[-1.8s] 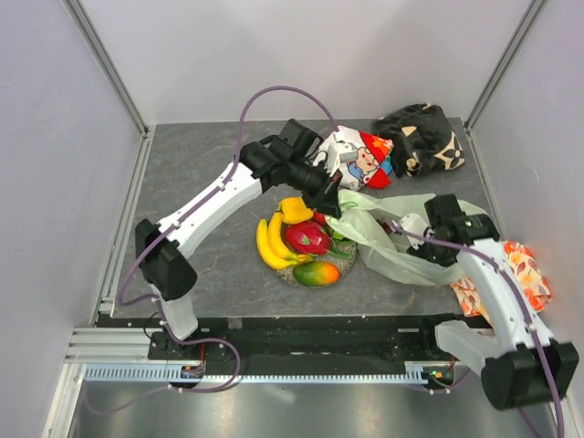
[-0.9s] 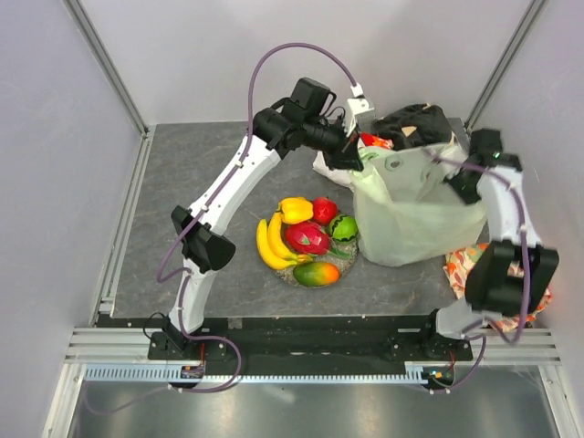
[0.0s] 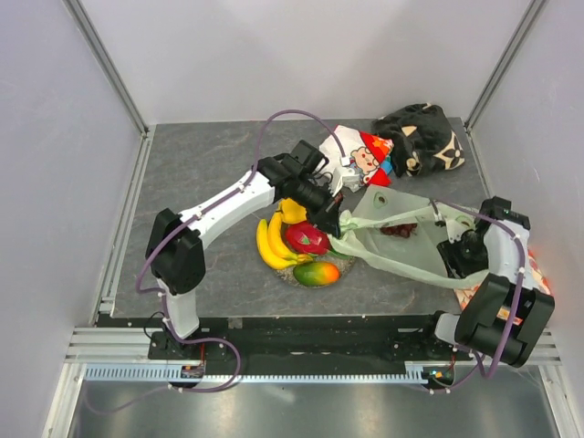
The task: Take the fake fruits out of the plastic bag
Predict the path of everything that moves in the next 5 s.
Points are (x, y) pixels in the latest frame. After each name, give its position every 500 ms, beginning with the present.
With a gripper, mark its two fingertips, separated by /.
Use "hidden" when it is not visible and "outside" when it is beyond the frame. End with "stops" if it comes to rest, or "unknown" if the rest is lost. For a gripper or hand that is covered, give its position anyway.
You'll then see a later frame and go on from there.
bunch of dark red grapes: (399, 228) (398, 222) (397, 219) (396, 226) (398, 229) (399, 229) (400, 223) (404, 216) (409, 211) (405, 181) (369, 169)
pale green plastic bag: (411, 237) (424, 221) (433, 210) (426, 223) (419, 225) (414, 223) (418, 221) (425, 217) (421, 217) stops
robot's left gripper: (340, 235)/(340, 235) (355, 214)/(355, 214) (364, 206)/(364, 206) (362, 207)/(362, 207) (353, 219)/(353, 219) (357, 208)/(357, 208) (360, 207)/(360, 207) (367, 186)/(367, 186) (365, 186)/(365, 186) (360, 177)/(373, 187) (285, 118)/(306, 127)
robot's right gripper: (449, 283)/(463, 277) (440, 227)/(462, 210) (415, 230)/(431, 217) (406, 238)/(416, 226) (405, 231)/(416, 219) (393, 229)/(408, 217) (399, 222)/(401, 219) (407, 224)/(409, 221) (415, 197)/(417, 194) (415, 168)/(417, 166) (379, 164)/(380, 163)

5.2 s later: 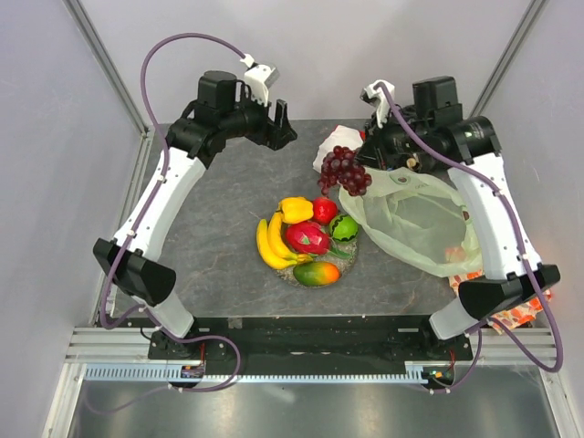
bunch of dark red grapes: (344, 171) (325, 205) (330, 203) (330, 212) (329, 225) (333, 240) stops
robot's left gripper: (274, 124)/(296, 135) (261, 122)/(283, 135) (238, 120)/(262, 132) (229, 120)/(253, 131) (227, 121)/(250, 131) (227, 123)/(250, 132) (230, 124)/(253, 134) (232, 133)/(257, 143) (214, 156)/(242, 164) (194, 162)/(224, 165) (191, 156)/(221, 158)
robot's right gripper: (352, 160)/(354, 159) (328, 196)/(329, 195) (334, 195)/(336, 194) (332, 204)/(334, 203) (333, 220)/(334, 219) (317, 236)/(330, 226) (317, 234)/(333, 220) (350, 166)/(381, 156) (372, 128)/(407, 123) (375, 134)/(410, 129) (376, 139)/(411, 133)

